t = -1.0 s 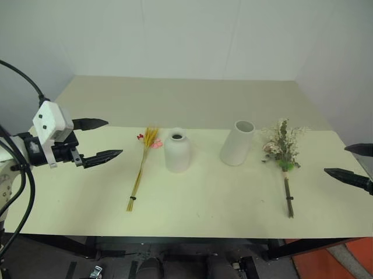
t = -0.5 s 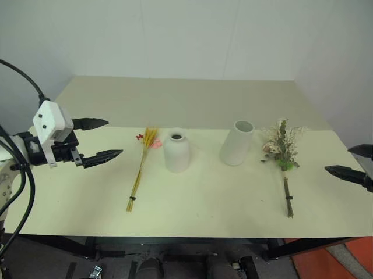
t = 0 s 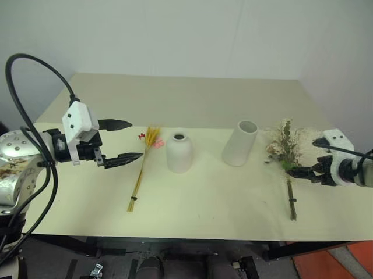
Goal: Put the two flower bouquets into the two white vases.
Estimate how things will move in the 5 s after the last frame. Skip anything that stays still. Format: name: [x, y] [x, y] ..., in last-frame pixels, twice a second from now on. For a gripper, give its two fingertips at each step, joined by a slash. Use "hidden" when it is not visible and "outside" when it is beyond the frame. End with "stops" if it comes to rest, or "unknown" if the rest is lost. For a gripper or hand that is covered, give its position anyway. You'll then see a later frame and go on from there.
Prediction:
pink rose and greenery bouquet: [284, 160] [284, 160] [287, 141] [315, 24] [290, 40] [264, 64] [237, 91] [242, 92] [243, 92] [248, 93] [252, 94]
yellow wheat bouquet with pink flowers: [143, 163] [143, 163] [143, 163] [143, 163] [143, 163] [143, 163] [143, 163] [143, 163] [141, 153] [130, 102] [121, 42]
left gripper: [133, 125]/[144, 154] [135, 128]/[146, 158] [132, 133]/[143, 160] [132, 131]/[143, 159] [129, 133]/[141, 161] [126, 132]/[139, 159] [119, 134]/[136, 156] [122, 153]/[144, 162] [133, 157]/[151, 163] [127, 117]/[138, 120] [125, 58]/[129, 56]
right gripper: [312, 144]/[287, 171] [282, 169]/[280, 173] [288, 152]/[286, 155] [300, 39]/[295, 39] [270, 66]/[266, 66] [250, 91]/[243, 93] [255, 119]/[237, 128] [270, 141]/[256, 162] [264, 140]/[253, 164] [270, 143]/[256, 167] [272, 147]/[259, 171]

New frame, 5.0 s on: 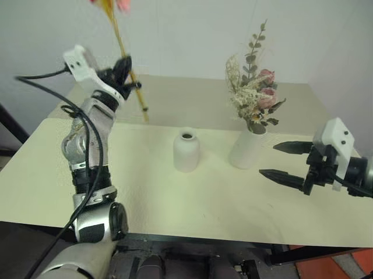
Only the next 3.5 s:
yellow wheat bouquet with pink flowers: [121, 42] [159, 30] [177, 42] [177, 55] [192, 99] [195, 99] stops
left gripper: [125, 58]/[129, 56] [166, 42]/[170, 41] [182, 62]/[186, 62] [181, 78]/[185, 78] [184, 92]/[192, 99] [142, 106]/[155, 126] [112, 115]/[126, 139] [100, 117]/[115, 144]
right gripper: [272, 147]/[259, 171] [286, 154]/[268, 177] [287, 156]/[268, 178] [284, 155]/[266, 177] [288, 156]/[270, 177] [302, 148]/[285, 173] [327, 144]/[310, 169] [339, 142]/[322, 168]

